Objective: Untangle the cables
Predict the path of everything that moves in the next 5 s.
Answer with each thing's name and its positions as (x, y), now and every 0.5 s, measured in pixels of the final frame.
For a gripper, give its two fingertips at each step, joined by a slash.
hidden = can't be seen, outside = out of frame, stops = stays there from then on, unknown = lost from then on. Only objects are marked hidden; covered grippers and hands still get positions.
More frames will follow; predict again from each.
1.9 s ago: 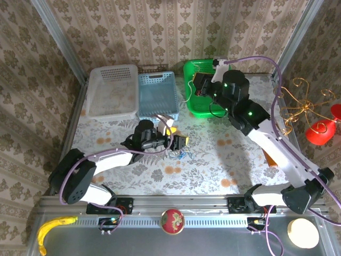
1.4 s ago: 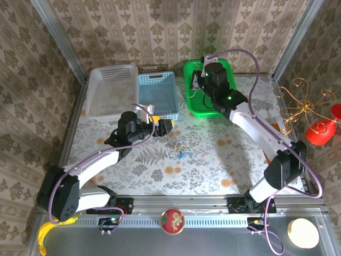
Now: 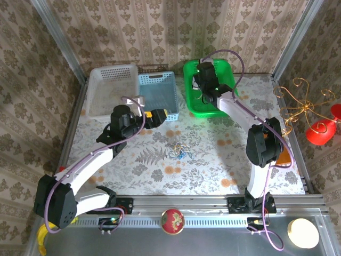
short white cable: (199, 96) (196, 85) (194, 75) (191, 69) (189, 70) (187, 71) (191, 79) (197, 85) (198, 90) (199, 94) (200, 94)
robot's left gripper: (153, 113)/(166, 111) (157, 111)/(169, 110) (165, 103)/(175, 104) (170, 84)/(178, 88) (180, 85)/(184, 89) (183, 93)/(187, 96) (172, 99)/(179, 100) (159, 91)/(168, 89) (158, 86)/(171, 82) (158, 85)/(172, 76) (165, 86)/(180, 77)
robot's right gripper: (201, 76)/(201, 76) (200, 67)/(200, 67) (198, 61)/(198, 61) (197, 63)/(197, 63) (191, 67)/(191, 67) (192, 67)/(192, 67) (197, 64)/(198, 63) (199, 72)/(200, 72) (195, 79)/(207, 78) (188, 110)/(199, 110) (180, 138)/(189, 137)

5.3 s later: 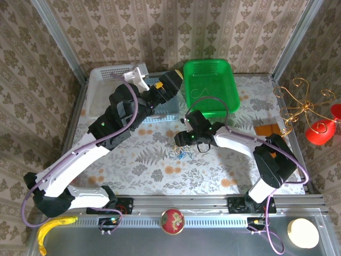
long white cable: (181, 150) (181, 150) (181, 150) (181, 147) (181, 143) (183, 145) (183, 143) (183, 144) (183, 143) (183, 142) (182, 140)
blue, yellow and white cable tangle: (181, 151) (181, 151) (181, 151) (181, 151) (181, 148) (185, 151) (184, 148) (183, 149) (183, 149) (182, 147) (181, 144)
robot's left gripper: (164, 83)/(179, 74) (160, 84)/(174, 75) (158, 86)/(172, 77) (145, 107)/(160, 101) (146, 122)/(160, 119) (158, 125)/(170, 124) (168, 133)/(177, 127) (174, 133)/(180, 124) (178, 128)/(180, 123) (178, 125)/(179, 124) (181, 118)/(181, 118)
robot's right gripper: (177, 141)/(186, 139) (177, 142)/(184, 140) (179, 141)/(180, 141) (182, 138)/(182, 137) (183, 128)/(183, 128) (185, 133)/(185, 133) (184, 130)/(185, 130) (185, 130)/(185, 130) (185, 131)/(186, 131) (186, 132)/(187, 132) (186, 132)/(195, 130)

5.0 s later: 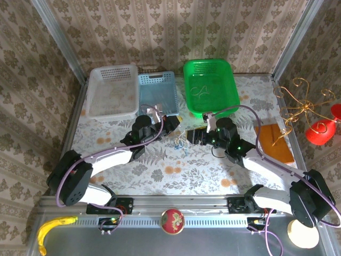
long white cable: (182, 140) (180, 139) (179, 138) (180, 134) (180, 132) (177, 130) (177, 122) (182, 112) (184, 108) (185, 111) (181, 109)
robot's left gripper: (181, 118)/(181, 118) (183, 119)/(183, 119) (180, 121)/(185, 120) (157, 120)/(168, 122) (160, 132)/(171, 137) (172, 128)/(181, 134) (179, 131)/(182, 134) (176, 140)/(178, 142) (173, 144)/(177, 146) (167, 136)/(178, 144) (174, 128)/(185, 136)
robot's right gripper: (187, 132)/(195, 130) (181, 131)/(188, 128) (181, 129)/(181, 129) (181, 124)/(182, 124) (181, 122)/(182, 122) (177, 122)/(178, 121) (176, 113)/(176, 113) (187, 93)/(187, 92) (195, 81)/(195, 81) (193, 84)/(194, 84) (183, 88)/(183, 88)

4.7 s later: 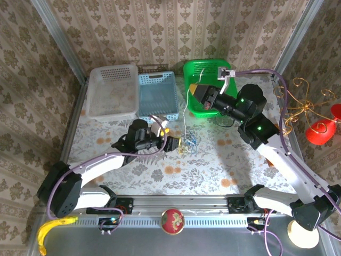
long white cable: (185, 112) (177, 107) (182, 92) (189, 78) (195, 72) (202, 69) (201, 68) (192, 68) (188, 70) stops
blue, yellow and white cable tangle: (187, 145) (182, 145) (174, 146) (173, 147) (173, 147) (174, 147) (173, 148) (172, 150) (176, 147) (179, 145) (181, 145)
robot's left gripper: (169, 130)/(180, 139) (177, 130)/(185, 135) (175, 138)/(180, 141) (172, 145)/(176, 148) (170, 145)/(175, 148) (170, 145)/(174, 148) (168, 146)/(175, 150) (168, 135)/(177, 142) (171, 131)/(180, 138) (176, 133)/(183, 138) (178, 130)/(186, 136)
robot's right gripper: (191, 86)/(191, 86) (182, 80)/(182, 80) (194, 49)/(194, 49) (211, 22)/(211, 22) (228, 0)/(229, 0) outside outside (212, 9)/(212, 9) (214, 5)/(214, 5) (206, 2)/(206, 2) (201, 6)/(201, 6)

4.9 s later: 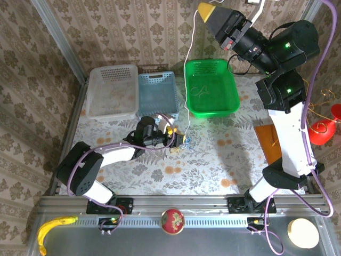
long white cable: (185, 70) (185, 71) (181, 71) (177, 71) (192, 67) (223, 63) (231, 60) (207, 59) (212, 59) (208, 71) (200, 86)
blue, yellow and white cable tangle: (180, 145) (184, 146) (184, 146) (181, 143) (178, 149) (175, 155) (173, 160) stops
robot's left gripper: (177, 130)/(185, 136) (171, 129)/(180, 137) (173, 136)/(182, 145) (184, 129)/(191, 135) (185, 137)/(189, 139) (175, 147)/(179, 150) (173, 139)/(181, 145) (166, 124)/(179, 131) (160, 121)/(173, 126) (159, 113)/(173, 118) (158, 114)/(172, 118)
robot's right gripper: (201, 6)/(201, 6) (200, 7)/(200, 6) (192, 9)/(193, 8) (186, 13)/(186, 13) outside outside outside outside outside (210, 25)/(210, 26) (198, 51)/(208, 54)

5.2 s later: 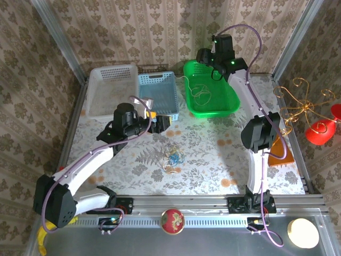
robot's left gripper: (156, 114)/(170, 118) (152, 118)/(167, 121) (146, 118)/(162, 120) (147, 115)/(162, 116) (149, 114)/(164, 115) (149, 113)/(164, 114) stops
robot's right gripper: (200, 55)/(210, 57) (191, 62)/(203, 63) (187, 81)/(198, 82) (193, 80)/(200, 81) (192, 85)/(199, 86) (191, 88)/(197, 90) (195, 92)/(200, 94) (194, 89)/(199, 91) (194, 86)/(201, 89) (192, 83)/(199, 85) (190, 87)/(197, 89)

